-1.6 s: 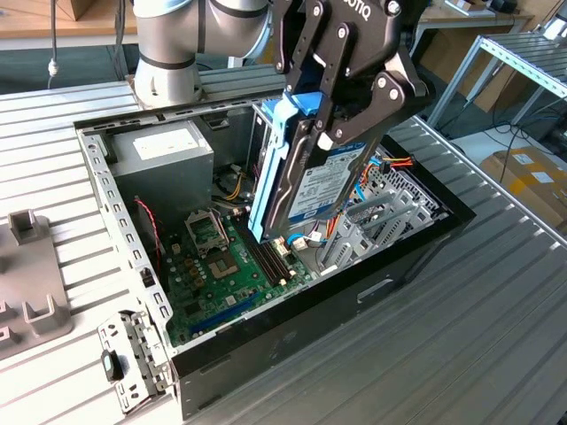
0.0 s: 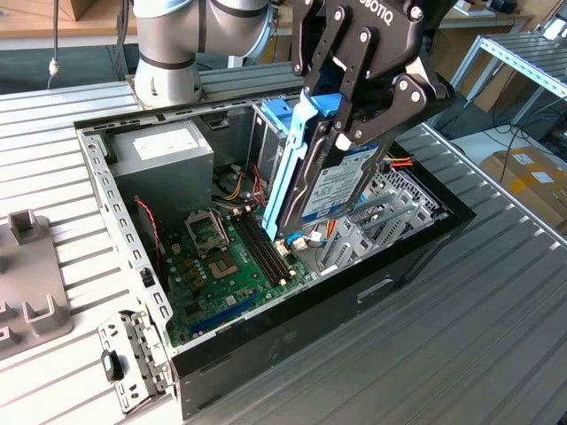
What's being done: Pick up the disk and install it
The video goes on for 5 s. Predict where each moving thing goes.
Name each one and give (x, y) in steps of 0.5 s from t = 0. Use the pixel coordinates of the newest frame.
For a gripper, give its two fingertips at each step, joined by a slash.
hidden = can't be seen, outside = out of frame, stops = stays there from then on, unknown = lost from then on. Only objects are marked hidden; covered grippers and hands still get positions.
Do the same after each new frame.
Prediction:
hard disk in blue caddy: (335, 162) (339, 162) (343, 162) (346, 162) (350, 162) (354, 162) (359, 162) (364, 162) (368, 162) (372, 162) (375, 162)
gripper: (312, 144)/(330, 166) (316, 144)/(335, 166) (321, 144)/(339, 166) (324, 143)/(343, 165) (329, 143)/(347, 165) (333, 143)/(351, 164) (337, 143)/(356, 164) (341, 143)/(360, 164) (346, 143)/(365, 164) (350, 142)/(369, 163) (354, 142)/(372, 163)

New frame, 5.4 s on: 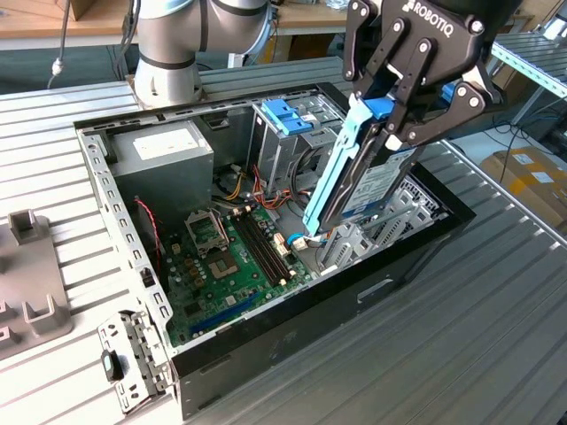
hard disk in blue caddy: (377, 162) (380, 163) (383, 163) (385, 163) (388, 163) (391, 163) (393, 163) (396, 164) (397, 164) stops
gripper: (356, 142)/(375, 163) (360, 142)/(378, 163) (362, 142)/(381, 163) (365, 142)/(383, 163) (367, 142)/(386, 163) (370, 142)/(389, 162) (374, 143)/(392, 163) (376, 143)/(394, 163) (378, 144)/(396, 164) stops

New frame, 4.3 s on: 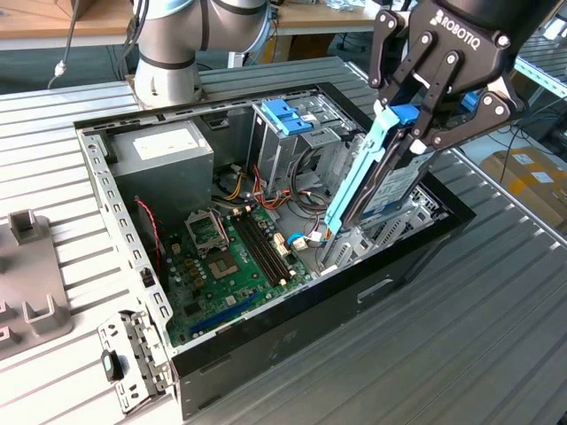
hard disk in blue caddy: (399, 165) (400, 165) (401, 166) (403, 167) (404, 168) (406, 169) (409, 171) (411, 171) (414, 170) (417, 169) (421, 168)
gripper: (379, 144)/(398, 164) (381, 145)/(399, 165) (382, 146)/(401, 166) (384, 147)/(402, 167) (385, 148)/(404, 167) (387, 149)/(405, 168) (390, 150)/(408, 169) (393, 150)/(411, 169) (395, 149)/(414, 168) (398, 148)/(416, 167) (402, 147)/(421, 165)

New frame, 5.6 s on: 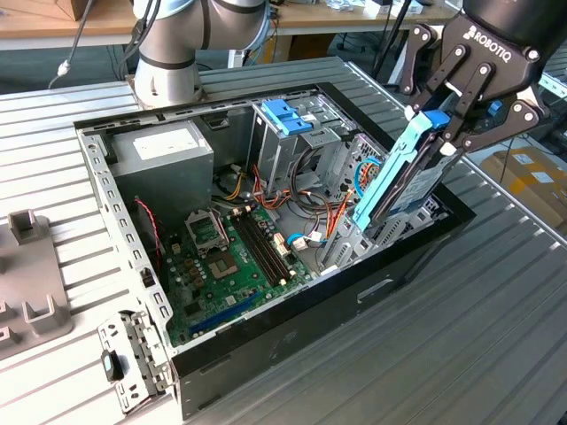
hard disk in blue caddy: (425, 166) (427, 166) (429, 165) (432, 165) (433, 165) (435, 164) stops
gripper: (408, 145)/(426, 163) (411, 144)/(430, 162) (414, 143)/(432, 161) (416, 143)/(434, 161) (418, 142)/(437, 160) (420, 142)/(438, 160) stops

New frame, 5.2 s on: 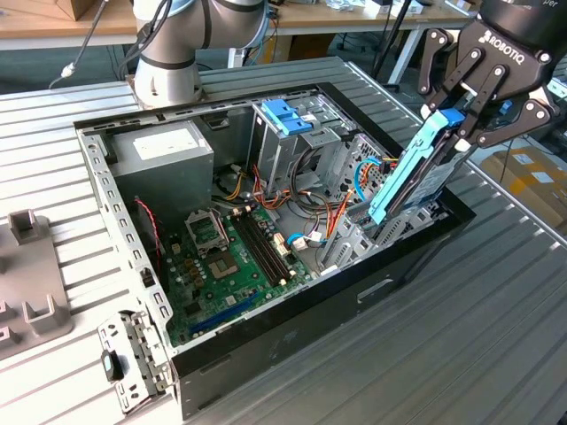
hard disk in blue caddy: (439, 163) (439, 164) (439, 164) (439, 165) (439, 165) (438, 167) (437, 169) (436, 170) (433, 171) (429, 171) (425, 171)
gripper: (423, 141)/(441, 158) (424, 141)/(442, 158) (425, 141)/(442, 158) (425, 142)/(442, 159) (425, 143)/(442, 160) (424, 144)/(442, 161) (424, 147)/(441, 164) (424, 149)/(440, 165) (423, 149)/(440, 166) (416, 152)/(432, 169) (411, 150)/(428, 167)

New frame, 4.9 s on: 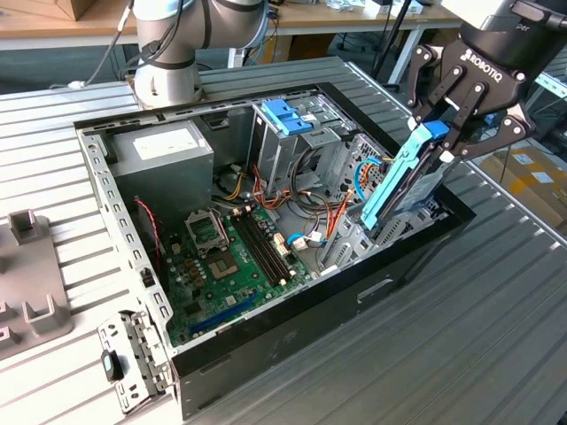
hard disk in blue caddy: (425, 172) (422, 170) (419, 168) (416, 167) (413, 164) (408, 162) (407, 162) (407, 163) (407, 164) (406, 166) (405, 168)
gripper: (412, 151)/(429, 168) (407, 147)/(424, 164) (405, 146)/(421, 163) (401, 146)/(418, 163) (399, 145)/(415, 162) (395, 142)/(411, 158) (393, 141)/(409, 158) (394, 142)/(410, 158) (394, 144)/(409, 160) (392, 147)/(408, 163) (391, 150)/(406, 166)

